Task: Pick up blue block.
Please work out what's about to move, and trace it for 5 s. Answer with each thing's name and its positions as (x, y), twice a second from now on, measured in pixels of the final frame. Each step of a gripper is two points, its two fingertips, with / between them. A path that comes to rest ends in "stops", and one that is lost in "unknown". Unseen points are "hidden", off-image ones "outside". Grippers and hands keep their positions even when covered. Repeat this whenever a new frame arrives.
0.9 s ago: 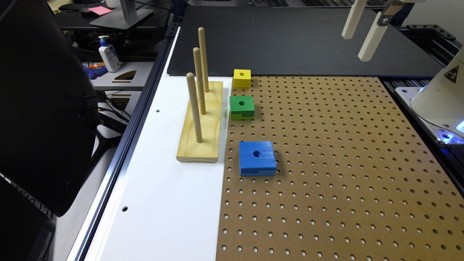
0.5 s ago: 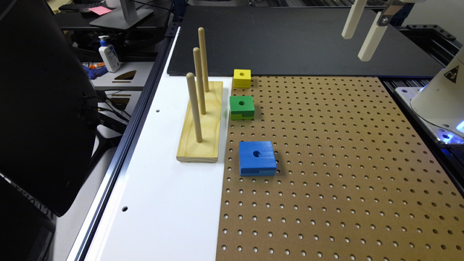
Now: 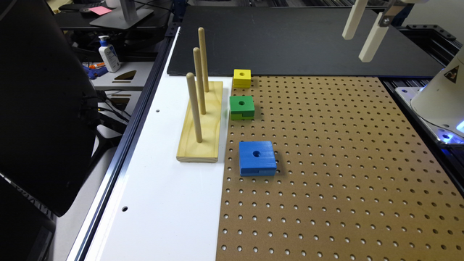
white robot gripper: (364, 59)/(347, 38) (365, 65)/(346, 42) (358, 71)/(340, 47) (344, 82)/(326, 55) (335, 94)/(318, 63) (326, 99)/(310, 67) (314, 103)/(300, 71) (298, 106)/(286, 73) (287, 130)/(278, 96) (280, 151)/(273, 117) (276, 151)/(270, 117)

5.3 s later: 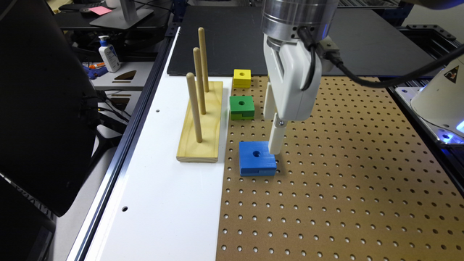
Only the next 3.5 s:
blue block: (257, 158) (257, 158) (257, 158) (258, 158) (258, 157) (258, 154) (260, 141) (261, 133)
white robot gripper: (274, 151)/(268, 117) (267, 160)/(262, 126) (260, 169)/(257, 135) (259, 172)/(256, 138) (257, 174)/(256, 142) (257, 174)/(256, 142) (260, 161)/(257, 129) (261, 154)/(258, 121)

